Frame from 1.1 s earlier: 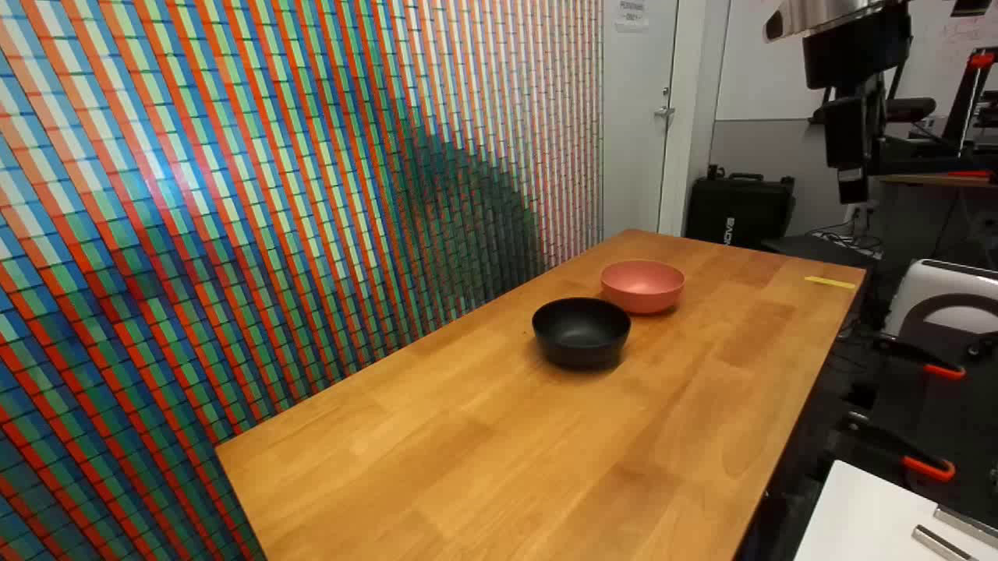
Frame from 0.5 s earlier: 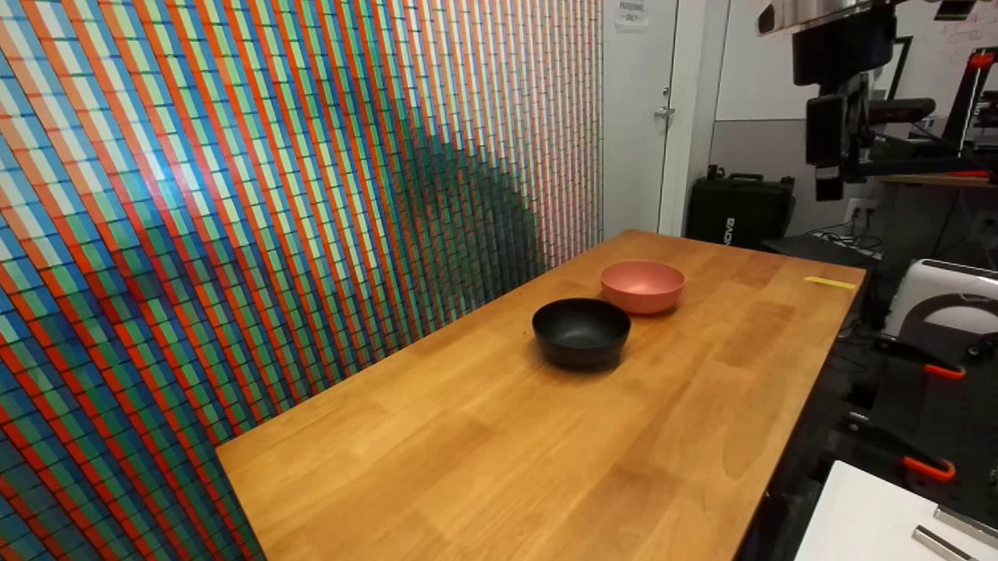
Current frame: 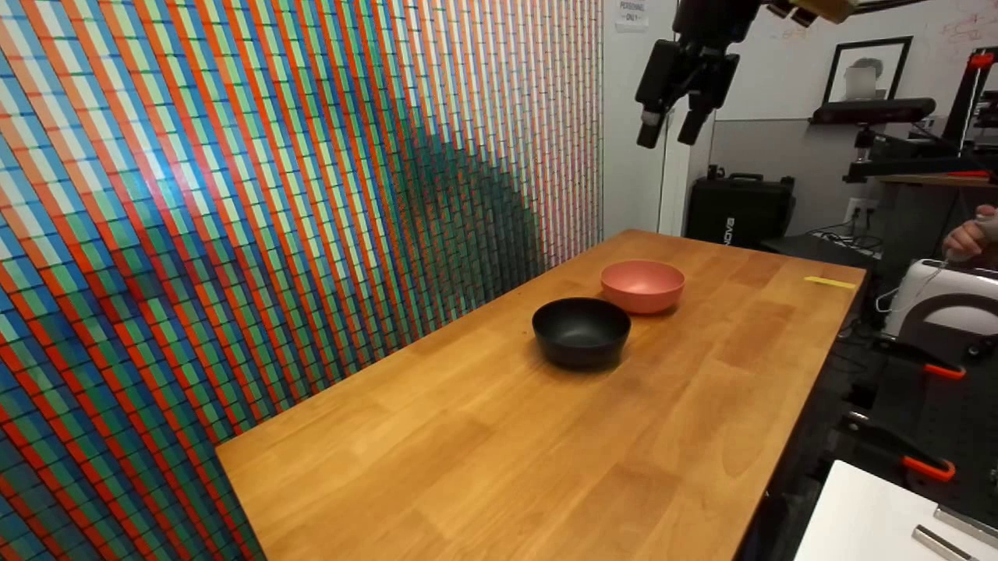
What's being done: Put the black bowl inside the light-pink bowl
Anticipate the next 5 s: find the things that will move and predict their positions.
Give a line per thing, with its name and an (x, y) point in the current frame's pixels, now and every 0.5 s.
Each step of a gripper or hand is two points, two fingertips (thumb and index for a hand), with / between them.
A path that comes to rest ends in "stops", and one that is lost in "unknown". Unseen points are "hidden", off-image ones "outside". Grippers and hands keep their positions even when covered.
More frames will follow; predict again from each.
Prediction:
black bowl: (582, 332) (582, 332) (582, 332) (582, 332) (583, 332) (587, 325) (592, 310) (597, 293) (602, 238) (631, 225) (650, 234)
human hand: (979, 209)/(967, 228) (932, 267)/(919, 284) (924, 299)/(912, 311) (931, 315)/(920, 321) outside outside outside (919, 241)/(917, 260) (909, 240)/(903, 260) (905, 257)/(898, 276) (898, 270)/(892, 289)
gripper: (687, 142)/(651, 147) (620, 209)/(583, 222) (601, 268)/(566, 289) (589, 311)/(555, 337) (580, 335)/(556, 354) (563, 347)/(558, 350) (558, 342)/(556, 344) (560, 299)/(557, 301) (563, 242)/(560, 242) (592, 226)/(589, 226) (616, 238)/(614, 239)

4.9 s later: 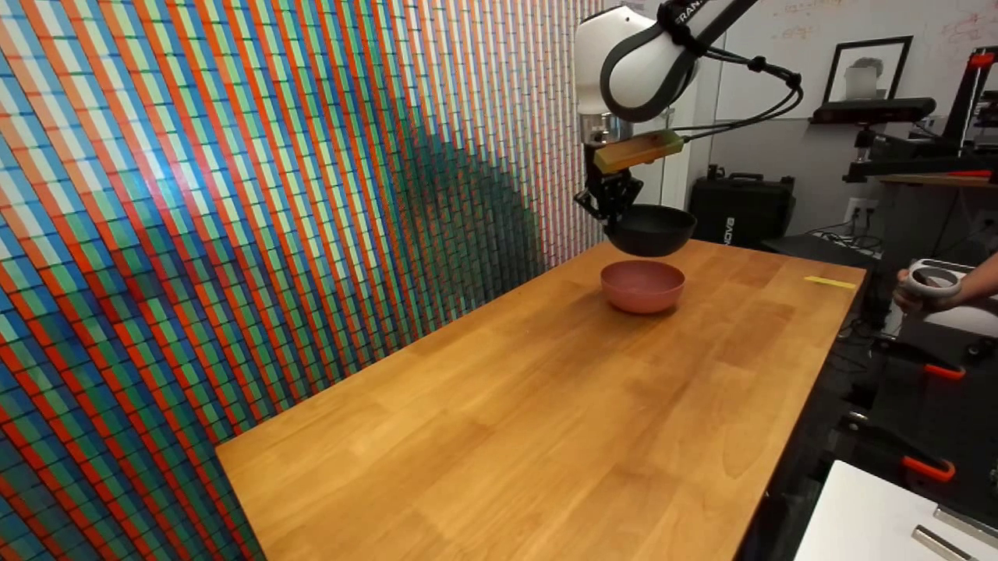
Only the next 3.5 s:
black bowl: (650, 231) (650, 244) (643, 279) stops
human hand: (903, 273)/(897, 290) (886, 265)/(880, 285) (891, 254)/(888, 276) (908, 210)/(915, 229) (920, 159)/(928, 186) (940, 168)/(940, 192) (962, 186)/(952, 205) (982, 203)/(964, 217)
gripper: (611, 233)/(609, 234) (613, 244)/(611, 245) (616, 239)/(598, 245) (629, 224)/(588, 236) (629, 165)/(582, 174) (658, 97)/(621, 107) (661, 81)/(629, 91) (659, 82)/(627, 91)

